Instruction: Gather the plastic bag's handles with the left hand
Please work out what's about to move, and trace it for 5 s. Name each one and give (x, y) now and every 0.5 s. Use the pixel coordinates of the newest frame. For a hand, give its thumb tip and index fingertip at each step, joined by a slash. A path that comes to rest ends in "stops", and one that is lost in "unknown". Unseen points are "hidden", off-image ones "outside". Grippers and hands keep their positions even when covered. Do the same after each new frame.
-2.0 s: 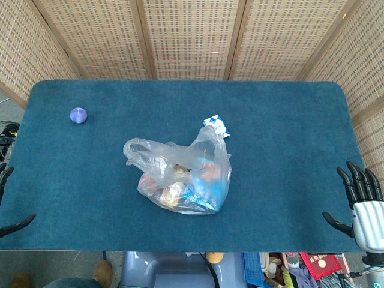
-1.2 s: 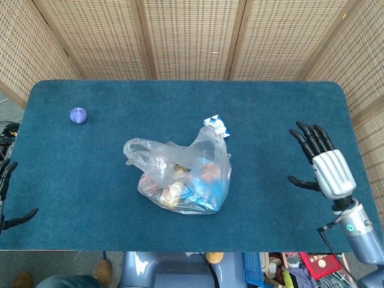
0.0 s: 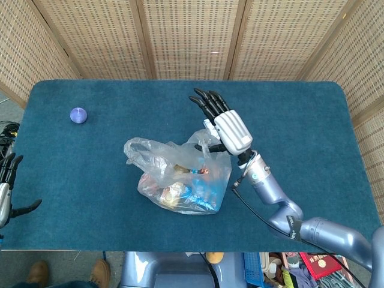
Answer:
left robot hand: (41, 200)/(23, 155) (40, 198)/(21, 154) (42, 198)/(23, 155) (68, 199)/(55, 154) (100, 200)/(102, 154) (118, 194)/(131, 155) (138, 190)/(157, 152) (159, 164)/(169, 141) (164, 166)/(176, 143) (166, 170)/(184, 148) (170, 180)/(196, 157)
right robot hand: (195, 146)/(189, 97) (176, 145)/(175, 95) (172, 134)/(169, 102) (181, 136)/(175, 115) (184, 139)/(177, 119) (187, 136)/(180, 117) (189, 140)/(182, 120) (191, 142)/(184, 122) stops

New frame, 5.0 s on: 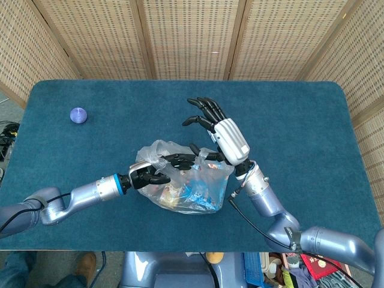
left robot hand: (170, 179)/(196, 156) (171, 195)/(202, 168) (167, 193)/(197, 163) (151, 182)/(182, 149) (155, 199)/(193, 163) (160, 199)/(191, 160) (169, 200)/(199, 161) (180, 195)/(203, 157) (185, 199)/(206, 157) (197, 199)/(213, 158) (204, 198)/(219, 159)
right robot hand: (190, 144)/(182, 125) (189, 142)/(181, 123) (189, 141)/(181, 121) (196, 140)/(188, 120) (194, 140)/(185, 120) (198, 140)/(190, 121) (197, 141)/(189, 121) (194, 143)/(185, 123) (192, 143)/(184, 124) (189, 144)/(180, 124) (183, 147)/(173, 127)

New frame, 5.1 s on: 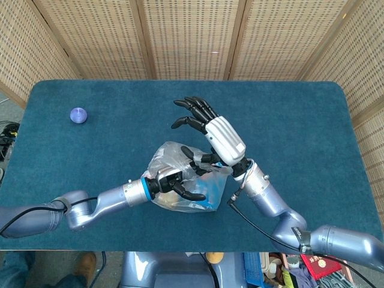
left robot hand: (206, 197)/(221, 159) (212, 193)/(227, 157) (216, 200)/(236, 157) (220, 198)/(242, 154) (221, 195)/(241, 149) (221, 192)/(240, 144) (222, 189)/(239, 137) (221, 185)/(237, 133) (222, 185)/(236, 134) (221, 184)/(228, 133) (220, 180)/(226, 131)
right robot hand: (182, 147)/(172, 127) (173, 155)/(161, 136) (169, 153)/(157, 134) (164, 158)/(151, 139) (162, 159)/(149, 141) (161, 160)/(147, 142) (160, 161)/(146, 142) (162, 163)/(147, 138) (170, 169)/(152, 120) (188, 158)/(175, 98) (210, 168)/(178, 109)

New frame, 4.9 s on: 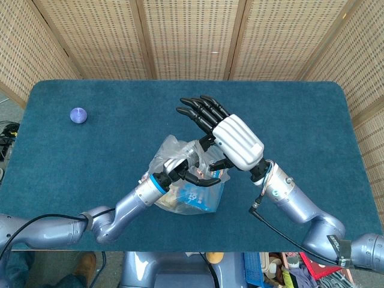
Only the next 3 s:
translucent plastic bag of groceries: (186, 176) (186, 176) (190, 176) (189, 176) (182, 173) (177, 170) (175, 165)
left robot hand: (221, 180)/(226, 131) (219, 179)/(226, 130) (217, 177)/(226, 125) (214, 174)/(223, 122) (197, 167)/(205, 113) (185, 167)/(194, 124) (167, 152)/(175, 127)
right robot hand: (209, 168)/(176, 109) (212, 166)/(182, 109) (214, 160)/(199, 108) (229, 157)/(218, 104) (268, 150)/(271, 97) (292, 181)/(295, 136) (287, 192)/(290, 148)

